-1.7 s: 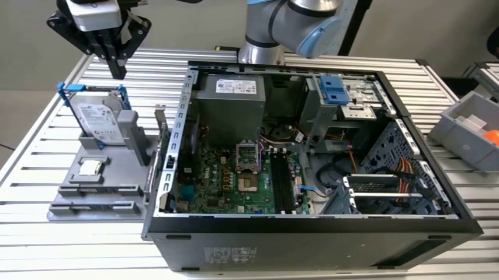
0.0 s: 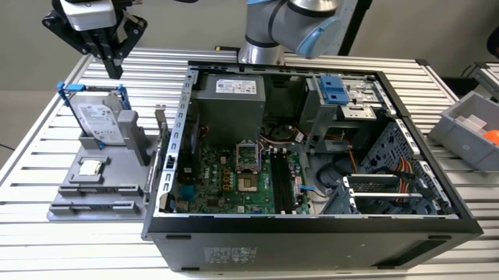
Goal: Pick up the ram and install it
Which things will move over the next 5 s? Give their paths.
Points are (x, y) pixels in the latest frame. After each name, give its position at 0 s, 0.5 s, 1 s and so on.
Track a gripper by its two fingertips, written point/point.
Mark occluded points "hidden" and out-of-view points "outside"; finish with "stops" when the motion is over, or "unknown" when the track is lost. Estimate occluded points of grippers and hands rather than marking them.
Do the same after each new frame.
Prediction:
gripper: (117, 75)/(117, 75) (116, 75)/(116, 75) (113, 74)/(113, 74) (110, 74)/(110, 74) (107, 74)/(107, 74) (104, 74)/(104, 74) (100, 74)/(100, 74) (97, 74)/(97, 74) (93, 74)/(93, 74) (90, 74)/(90, 74) (86, 73)/(86, 73)

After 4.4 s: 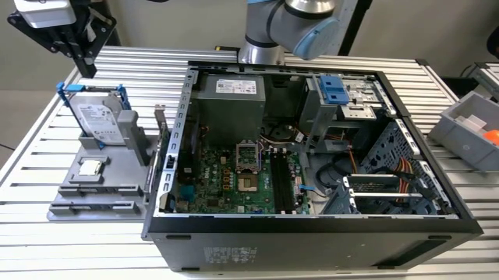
gripper: (91, 74)/(91, 74) (87, 74)/(87, 74) (83, 73)/(83, 73) (82, 73)/(82, 73) (82, 74)/(82, 74) (82, 74)/(82, 74) (81, 75)/(81, 75) (79, 77)/(79, 77) (78, 78)/(78, 78) (77, 81)/(77, 81) (75, 83)/(75, 83)

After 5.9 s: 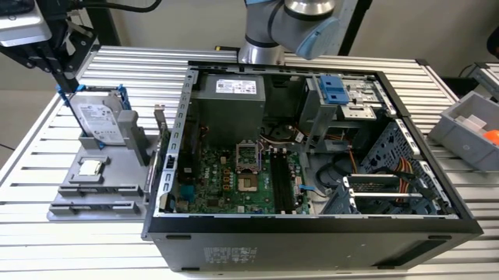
gripper: (72, 88)/(72, 88) (70, 91)/(70, 91) (68, 94)/(68, 94) (67, 96)/(67, 96) (65, 99)/(65, 99) (63, 101)/(63, 101) (61, 104)/(61, 104) (59, 108)/(59, 108) (57, 111)/(57, 111) (55, 115)/(55, 115) (53, 119)/(53, 119)

